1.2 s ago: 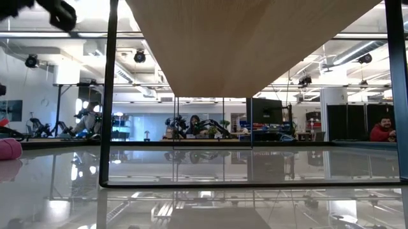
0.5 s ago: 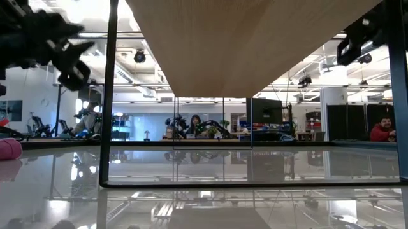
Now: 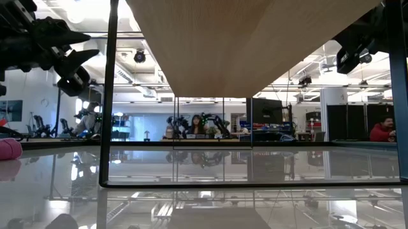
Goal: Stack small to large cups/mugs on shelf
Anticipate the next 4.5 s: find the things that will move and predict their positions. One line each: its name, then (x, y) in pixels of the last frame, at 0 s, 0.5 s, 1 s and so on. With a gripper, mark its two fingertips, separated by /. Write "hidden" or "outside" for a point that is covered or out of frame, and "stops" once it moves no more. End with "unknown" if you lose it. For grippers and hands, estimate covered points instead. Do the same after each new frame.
right gripper: (318, 31)/(325, 20) (312, 41)/(319, 29) stops

